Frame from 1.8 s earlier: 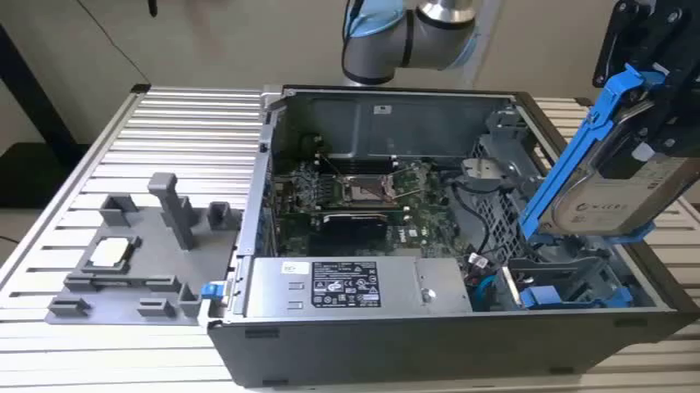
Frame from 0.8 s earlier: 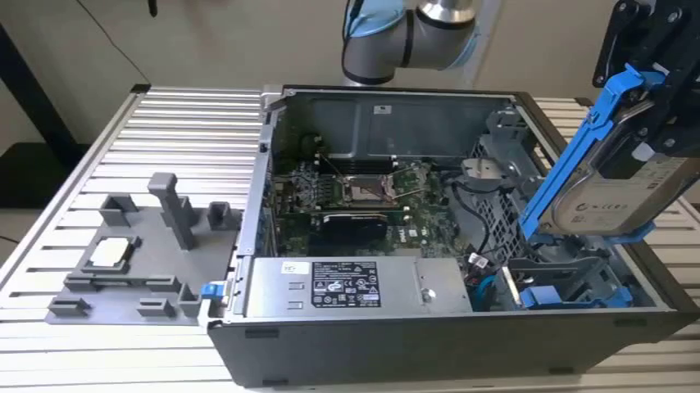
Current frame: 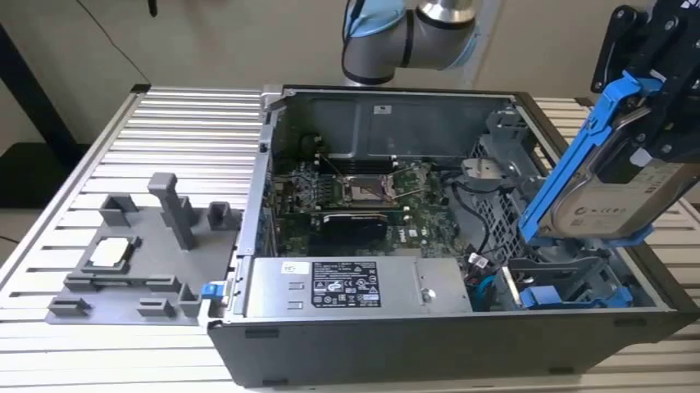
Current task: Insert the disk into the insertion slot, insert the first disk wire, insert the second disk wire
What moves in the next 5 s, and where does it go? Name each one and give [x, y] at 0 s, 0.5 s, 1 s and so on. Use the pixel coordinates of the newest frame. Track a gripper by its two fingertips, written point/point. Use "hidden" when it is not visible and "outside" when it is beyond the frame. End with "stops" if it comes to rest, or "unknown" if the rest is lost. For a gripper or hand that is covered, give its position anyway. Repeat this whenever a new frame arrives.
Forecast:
hard disk in blue caddy: [627, 171] [625, 177] [623, 182] [621, 189] [618, 196] [615, 203] [610, 210] [606, 217] [603, 223] [600, 228] [597, 234]
gripper: [594, 159]/[611, 178] [593, 164]/[610, 184] [593, 169]/[609, 189] [593, 175]/[609, 195] [590, 183]/[605, 202] [586, 190]/[601, 210] [581, 197]/[596, 217] [578, 205]/[592, 224] [576, 211]/[590, 230] [572, 217]/[585, 236] [568, 223]/[581, 242]

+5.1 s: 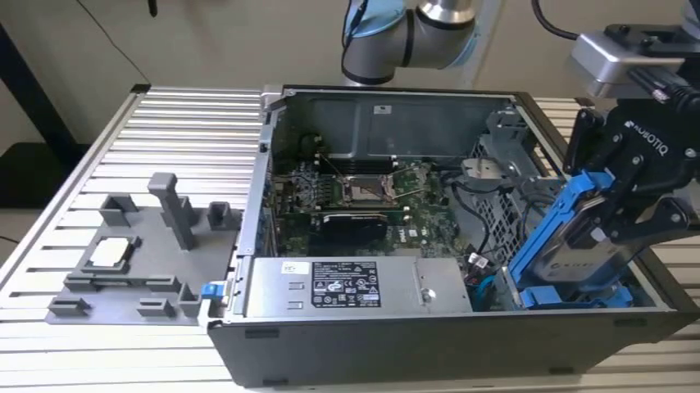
hard disk in blue caddy: [596, 235] [593, 240] [590, 245] [590, 249] [589, 253] [587, 253] [586, 252] [585, 252] [584, 253] [575, 266] [559, 288]
gripper: [567, 224]/[580, 244] [563, 230]/[575, 250] [561, 233]/[572, 253] [560, 233]/[572, 253] [557, 227]/[577, 259] [558, 229]/[576, 258] [560, 234]/[572, 253] [559, 234]/[571, 253] [558, 235]/[570, 254] [558, 233]/[572, 256] [562, 226]/[578, 252]

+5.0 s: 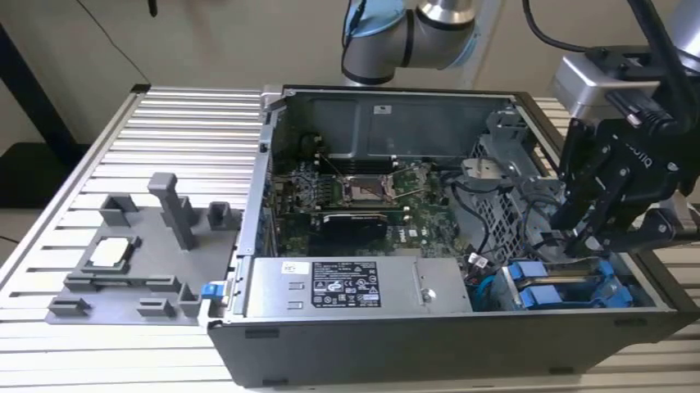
gripper: [562, 226]/[578, 252] [564, 219]/[579, 245] [576, 219]/[592, 245] [582, 219]/[599, 245] [584, 220]/[600, 246] [586, 220]/[603, 246] [589, 220]/[606, 246] [590, 220]/[608, 246] stops

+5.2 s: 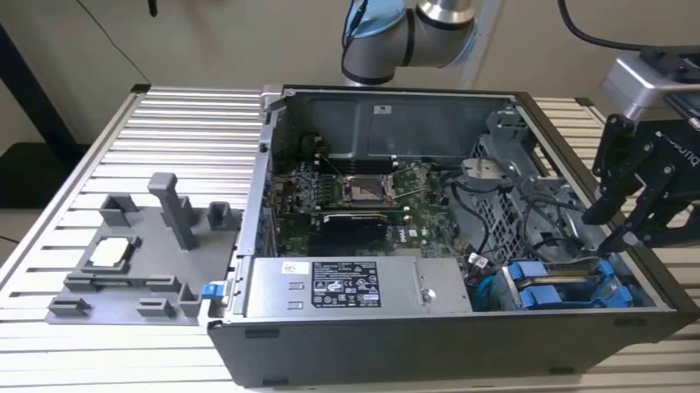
gripper: [594, 221]/[612, 246] [595, 221]/[613, 246] [596, 221]/[613, 247] [596, 221]/[613, 247] [595, 221]/[612, 246] [592, 208]/[607, 234] [596, 207]/[611, 232] stops

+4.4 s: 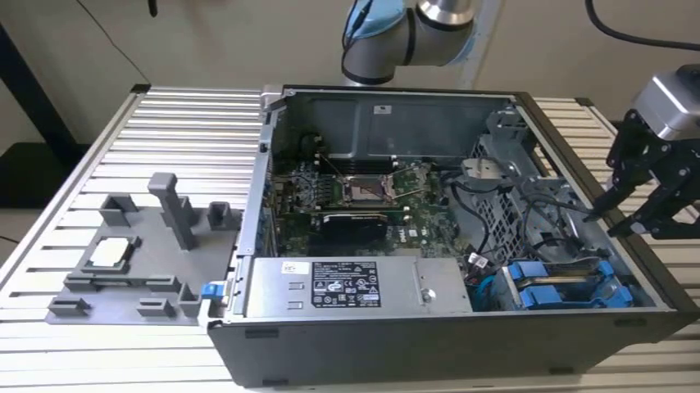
black disk wire: [542, 202] [542, 202] [542, 202] [542, 202] [542, 202] [541, 203] [539, 205] [538, 207] [536, 209] [533, 210] [530, 212]
gripper: [602, 205]/[618, 230] [601, 206]/[616, 231] [593, 204]/[607, 229] [592, 197]/[605, 222] [593, 198]/[607, 223] [592, 200]/[607, 225] [595, 205]/[604, 220] [596, 208]/[602, 218] [592, 209]/[596, 217] [578, 211]/[582, 219] [574, 214]/[579, 221]

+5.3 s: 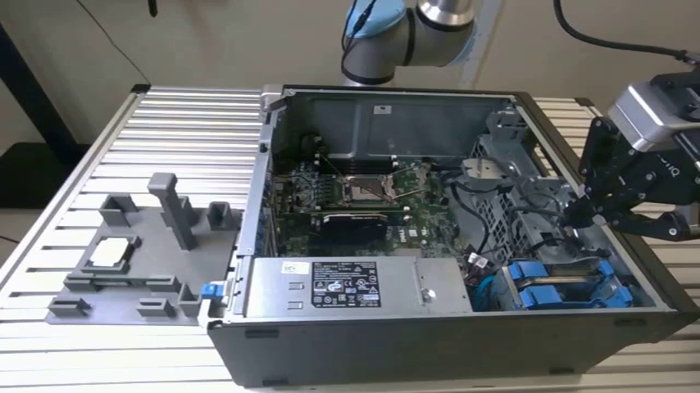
gripper: [574, 214]/[579, 221] [575, 214]/[579, 221] [575, 215]/[579, 222] [575, 215]/[579, 223] [575, 216]/[580, 223] [575, 217]/[580, 224] [576, 217]/[580, 225] [576, 217]/[580, 225] [576, 217]/[580, 225] [577, 219]/[581, 226] [580, 227]/[585, 234]

